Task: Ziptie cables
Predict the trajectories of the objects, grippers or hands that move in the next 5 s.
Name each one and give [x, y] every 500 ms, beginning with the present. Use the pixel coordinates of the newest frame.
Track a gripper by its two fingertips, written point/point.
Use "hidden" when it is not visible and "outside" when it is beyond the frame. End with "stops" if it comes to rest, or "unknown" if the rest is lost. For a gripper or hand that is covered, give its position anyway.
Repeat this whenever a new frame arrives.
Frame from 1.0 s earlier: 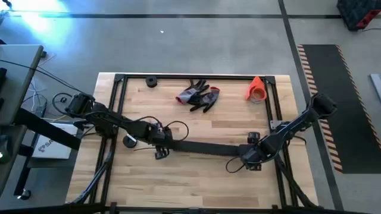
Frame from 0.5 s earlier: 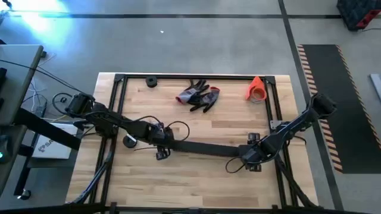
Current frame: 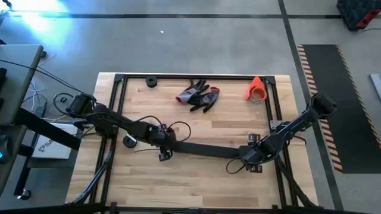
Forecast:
black cable sleeve with wires: [211, 151] [211, 151] [211, 151] [211, 152] [211, 152] [211, 152] [211, 152] [211, 153] [206, 146] [204, 141] [204, 141]
left gripper: [174, 147]/[174, 144] [174, 147]/[174, 144] [174, 147]/[174, 144] [173, 147]/[174, 144] [173, 148]/[173, 144] [172, 149]/[172, 143] [169, 149]/[170, 142] [165, 147]/[167, 141] [164, 143]/[166, 138] [163, 133]/[164, 129] [160, 119]/[160, 116]
right gripper: [242, 152]/[242, 155] [242, 153]/[242, 156] [243, 153]/[243, 156] [243, 153]/[243, 157] [243, 153]/[243, 158] [243, 152]/[243, 158] [244, 153]/[242, 160] [239, 153]/[237, 162] [231, 144]/[230, 153] [232, 132]/[231, 140] [240, 121]/[240, 128]

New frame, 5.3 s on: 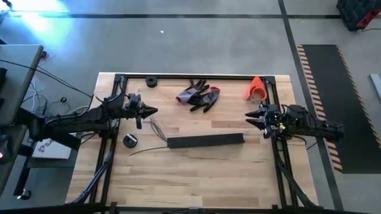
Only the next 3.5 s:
left gripper: [158, 111]/[158, 109] [157, 114]/[157, 113] [156, 118]/[156, 117] [155, 121]/[155, 120] stops

